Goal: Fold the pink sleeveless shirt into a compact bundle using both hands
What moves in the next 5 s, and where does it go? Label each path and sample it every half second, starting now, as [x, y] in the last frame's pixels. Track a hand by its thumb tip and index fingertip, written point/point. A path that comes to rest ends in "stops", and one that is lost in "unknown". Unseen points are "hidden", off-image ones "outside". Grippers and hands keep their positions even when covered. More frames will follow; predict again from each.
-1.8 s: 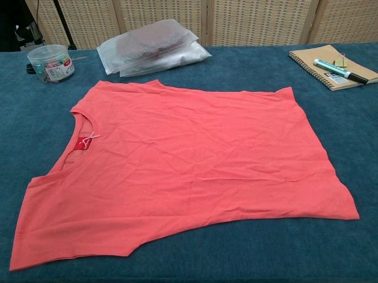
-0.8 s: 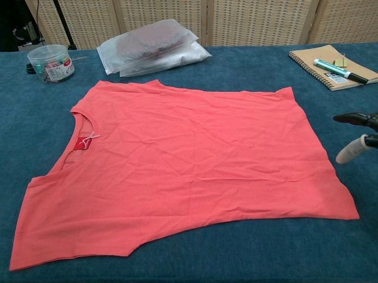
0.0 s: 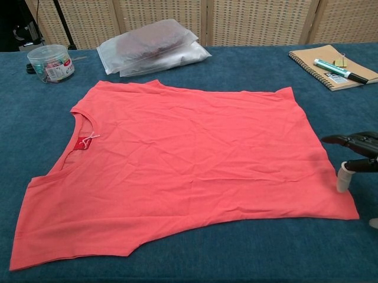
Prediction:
left robot hand: outside outside outside outside outside [0, 257]/[8, 219] [3, 268]/[26, 234] [11, 267]/[41, 233] [21, 263]/[49, 231] [31, 252]/[54, 227] [44, 231]/[53, 226]
right robot hand: [370, 223]/[341, 190] [358, 224]/[330, 193] [346, 212]/[332, 194] [337, 202]/[333, 194] [337, 199]/[334, 191] [338, 197]/[334, 189] [338, 196]/[335, 188] [339, 195]/[335, 187] [339, 194]/[336, 186] stops

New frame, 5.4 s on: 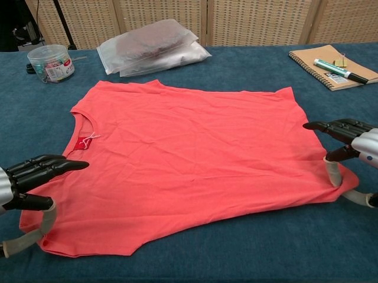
pink sleeveless shirt: [180, 162] [180, 162] [180, 147] [179, 125] [186, 112] [189, 108] [189, 109] [190, 110] stops
left robot hand: [43, 232]/[45, 231] [38, 225]/[41, 224] [21, 171]/[25, 169] [47, 90]/[50, 88] [76, 70]/[79, 67] [90, 66]/[93, 63] [94, 68]/[96, 65] [91, 73]/[98, 54] [75, 87]/[92, 54] [58, 112]/[85, 79] [61, 124]/[88, 95]
right robot hand: [341, 193]/[337, 185] [341, 191]/[338, 183] [344, 158]/[340, 149] [333, 102]/[330, 94] [315, 87]/[314, 80] [307, 85]/[301, 73] [312, 88]/[299, 50] [346, 89]/[329, 36] [375, 88]/[357, 36] outside outside

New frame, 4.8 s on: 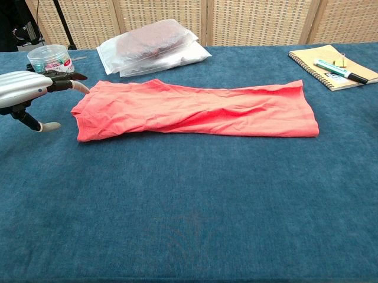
pink sleeveless shirt: [192, 110] [192, 110] [192, 110] [192, 111] [192, 111] [191, 111] [179, 111] [131, 110] [62, 106] [56, 108] [68, 105]
left robot hand: [60, 125]/[89, 93] [63, 123]/[88, 98] [72, 123]/[96, 101] [76, 114]/[88, 106] [77, 114]/[89, 108] [79, 110]/[88, 108] [64, 102]/[70, 101] [28, 90]/[35, 87] outside outside [23, 45]/[34, 40]

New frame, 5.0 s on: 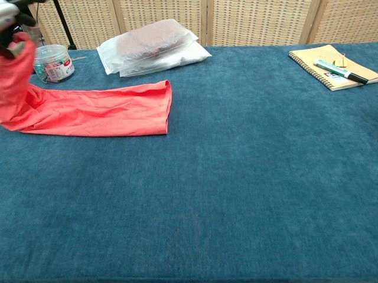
pink sleeveless shirt: [68, 105] [102, 103] [110, 105] [114, 107] [115, 109] stops
left robot hand: [23, 45]/[34, 40] [107, 62]/[116, 61] [143, 83]/[151, 81] [161, 99]/[168, 97] [162, 98]/[189, 52] [150, 76]/[166, 20] [106, 90]/[119, 37] [120, 110]/[137, 59] [141, 122]/[163, 74] [140, 111]/[155, 58] [146, 116]/[163, 64]

